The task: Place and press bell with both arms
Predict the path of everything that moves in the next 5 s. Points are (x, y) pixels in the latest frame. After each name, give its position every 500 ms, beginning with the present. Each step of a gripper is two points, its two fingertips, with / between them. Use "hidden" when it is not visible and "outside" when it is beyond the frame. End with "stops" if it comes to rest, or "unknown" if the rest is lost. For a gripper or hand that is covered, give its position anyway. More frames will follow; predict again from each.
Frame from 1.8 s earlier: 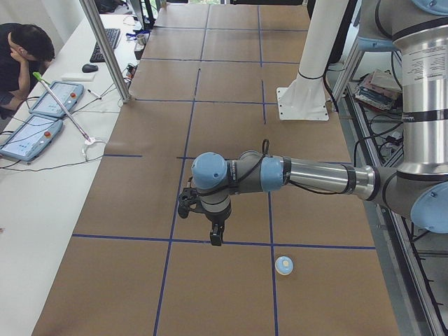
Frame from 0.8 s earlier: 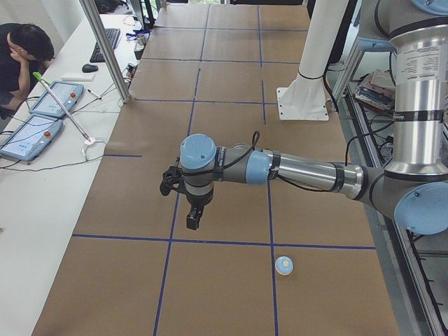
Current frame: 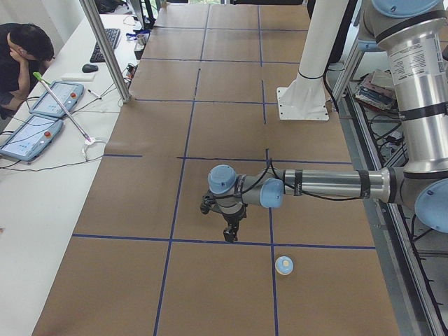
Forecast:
small blue bell: (283, 265) (283, 265) (283, 265) (283, 265) (282, 262) (257, 218) (233, 174) (211, 135) (196, 108) (193, 102) (192, 100)
robot's left gripper: (234, 239)/(243, 218) (262, 267)/(269, 245) (275, 275)/(280, 253) (281, 277)/(286, 256) (279, 271)/(283, 255) (256, 233)/(259, 219) (227, 184)/(228, 171) (212, 137)/(212, 127) (198, 111)/(197, 103) (191, 104)/(190, 97) (194, 103)/(192, 95)

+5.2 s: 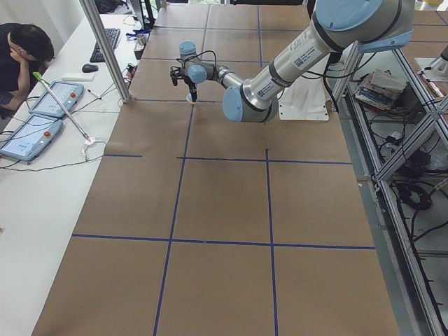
robot's left gripper: (194, 102)/(192, 93) (192, 101)/(189, 90) (188, 115)/(188, 102) (189, 152)/(194, 136) (187, 199)/(197, 180) (210, 238)/(216, 213) (215, 236)/(220, 211) stops
robot's right gripper: (235, 8)/(234, 3) (234, 8)/(233, 3) (228, 9)/(226, 5) (216, 21)/(212, 17) (204, 42)/(202, 37) (199, 64)/(198, 57) (191, 89)/(192, 84) (189, 95)/(189, 95) (190, 96)/(190, 96) (189, 95)/(189, 95) (184, 83)/(184, 82)

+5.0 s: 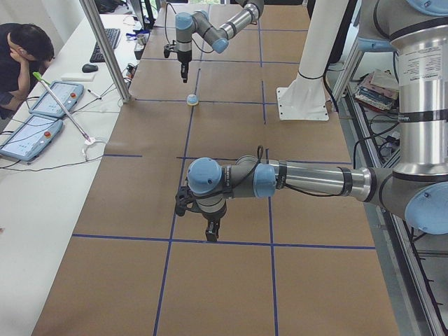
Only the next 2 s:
robot's left gripper: (215, 236)/(220, 211) (215, 237)/(220, 212) (217, 239)/(222, 213) (221, 241)/(225, 216) (226, 245)/(229, 219)
robot's right gripper: (183, 82)/(184, 80) (189, 50)/(189, 44) (214, 25)/(210, 19) (229, 8)/(226, 3) (232, 8)/(230, 2)

